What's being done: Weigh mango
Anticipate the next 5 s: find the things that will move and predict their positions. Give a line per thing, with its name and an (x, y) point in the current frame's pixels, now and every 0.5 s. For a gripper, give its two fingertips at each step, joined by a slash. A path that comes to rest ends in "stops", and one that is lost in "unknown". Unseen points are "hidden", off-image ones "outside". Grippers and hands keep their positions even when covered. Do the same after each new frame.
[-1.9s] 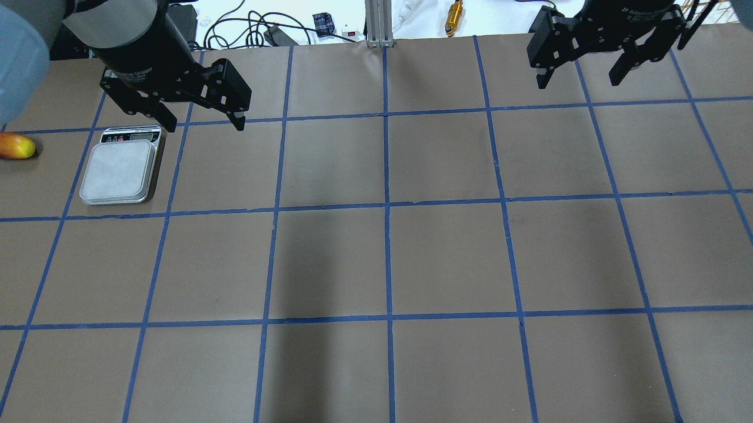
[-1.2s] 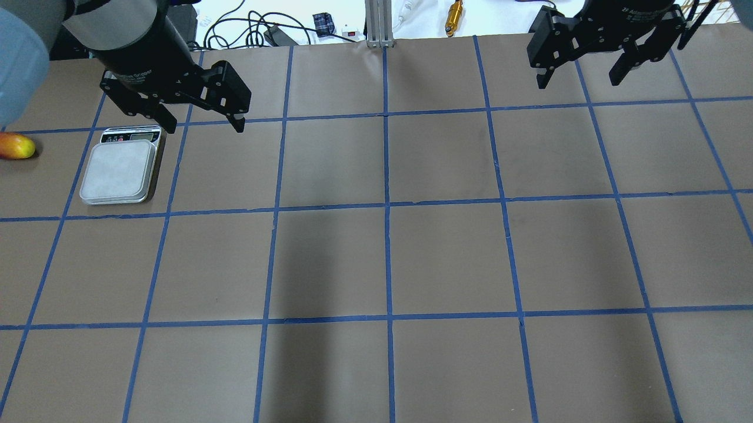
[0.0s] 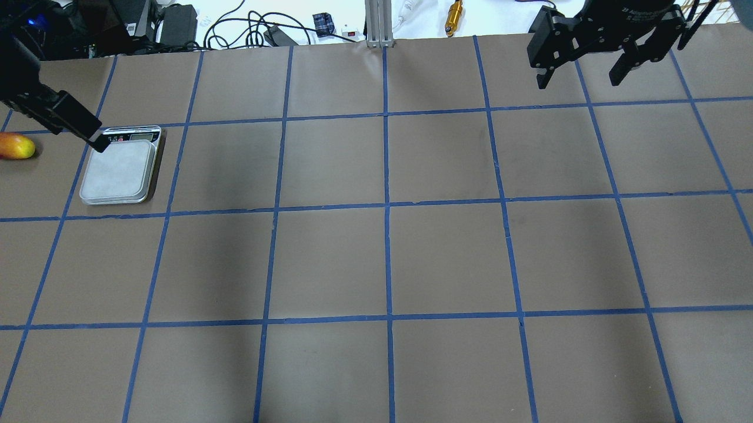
robot's left gripper: (61, 132)/(101, 148) (35, 122)/(55, 146) (15, 115)/(22, 146) (0, 111)/(1, 144) outside outside (1, 126)/outside (9, 131)/outside (16, 136)/(8, 167) (22, 140)/(14, 169) (20, 143)/(15, 164)

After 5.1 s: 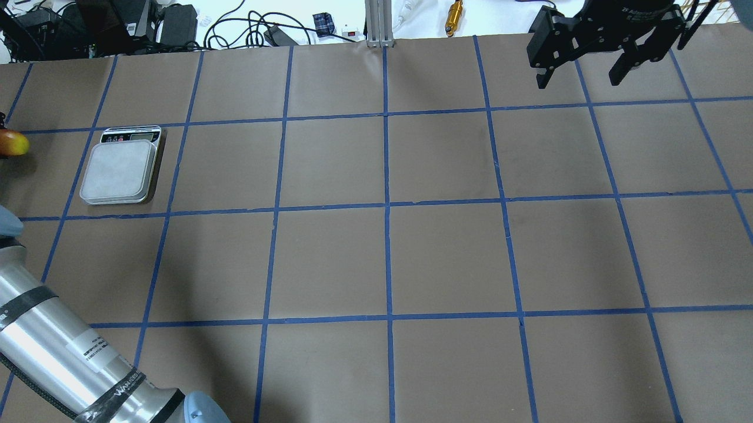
red-yellow mango: (5, 142) (14, 135) (46, 134) (77, 140) (90, 146) (98, 151) (105, 155) stops
robot's left gripper: (17, 142)/(12, 162) (19, 134)/(12, 156) (51, 133)/(46, 156) (96, 144)/(93, 166) (109, 150)/(107, 173) (113, 155)/(112, 177) (111, 147)/(108, 180) (93, 137)/(91, 173) (54, 130)/(52, 170) (11, 144)/(19, 186) (28, 157)/(61, 184)

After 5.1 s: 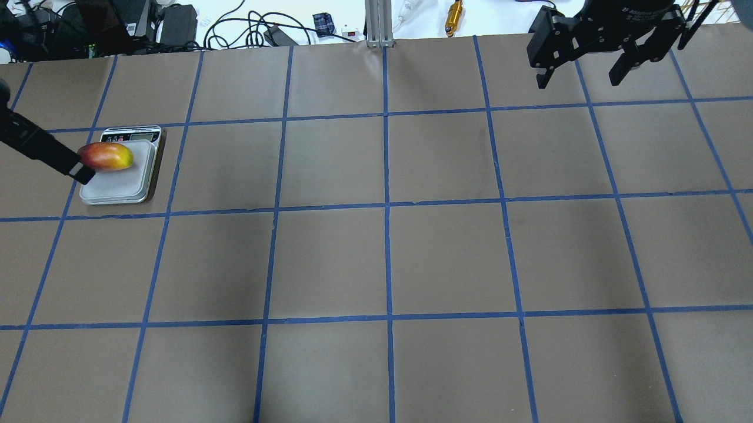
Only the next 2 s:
robot's left gripper: (46, 156)/(83, 179) (136, 162)/(190, 172) (184, 160)/(245, 161) (178, 140)/(241, 139) (177, 139)/(240, 137)

